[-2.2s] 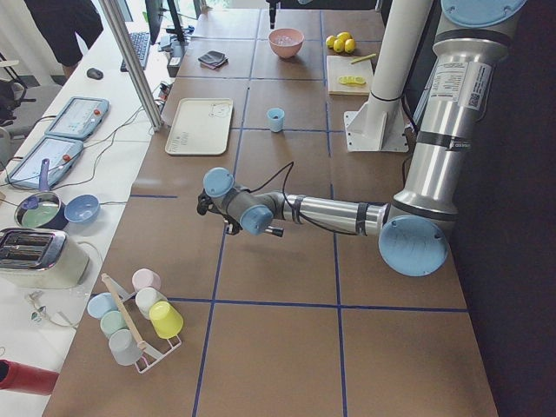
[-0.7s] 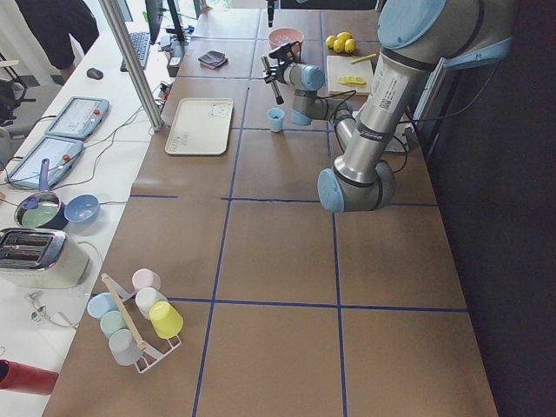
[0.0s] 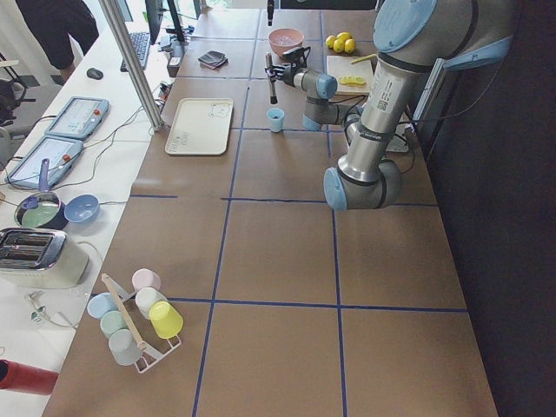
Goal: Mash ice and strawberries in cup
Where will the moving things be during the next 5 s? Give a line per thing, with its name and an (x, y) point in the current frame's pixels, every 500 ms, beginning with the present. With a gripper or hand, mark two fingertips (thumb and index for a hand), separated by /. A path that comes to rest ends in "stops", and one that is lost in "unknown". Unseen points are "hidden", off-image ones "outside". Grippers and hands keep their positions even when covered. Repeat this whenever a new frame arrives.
steel muddler with black tip: (271, 79) (275, 85) (276, 88) (276, 90) (275, 89) (268, 78) (250, 113) (229, 157) (219, 199) (241, 235) (263, 270)
robot's left gripper: (266, 70)/(271, 67) (270, 77)/(275, 75) (270, 84)/(275, 83) (271, 88)/(276, 86) (272, 75)/(277, 73) (264, 66)/(269, 64) (242, 101)/(246, 98) (218, 147)/(222, 144) (202, 202)/(206, 197) (227, 257)/(229, 251) (249, 277)/(250, 271)
robot's right gripper: (270, 26)/(271, 18) (270, 26)/(270, 18) (270, 26)/(270, 18) (270, 26)/(270, 18) (270, 26)/(270, 18) (271, 25)/(271, 17) (270, 19)/(270, 11) (271, 15)/(270, 7) stops

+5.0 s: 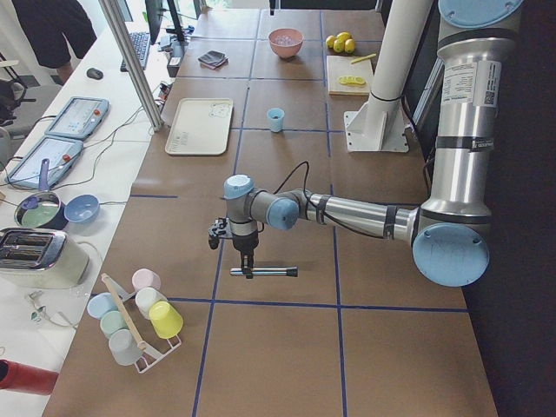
steel muddler with black tip: (264, 272) (269, 275) (275, 278) (276, 281) stops
bystander's hand: outside outside (7, 25)/(5, 31) (24, 27)/(23, 34) (48, 29)/(49, 37) (50, 15)/(46, 22) (58, 12)/(57, 18) (63, 10)/(63, 16) outside outside outside
robot's left gripper: (250, 277)/(250, 271) (259, 277)/(260, 271) (262, 283)/(264, 277) (263, 285)/(264, 279) (261, 289)/(262, 282) (258, 288)/(261, 277) (252, 274)/(257, 254) (246, 260)/(252, 236) (241, 268)/(247, 240) (248, 287)/(253, 257) (244, 285)/(250, 255)

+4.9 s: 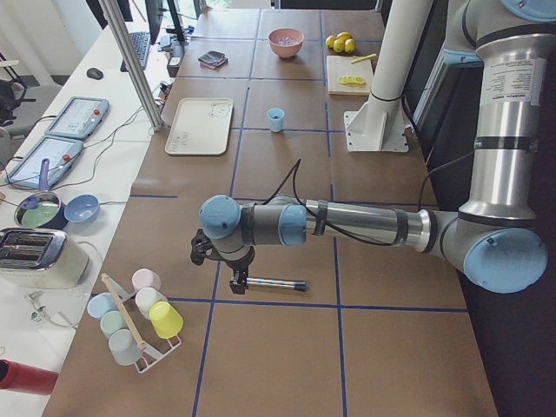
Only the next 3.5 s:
robot's left gripper: (245, 286)/(251, 256) (245, 284)/(251, 254) (249, 289)/(255, 258) (256, 289)/(263, 258) (266, 303)/(271, 272) (265, 305)/(270, 274) (260, 302)/(265, 271) (257, 298)/(264, 268)

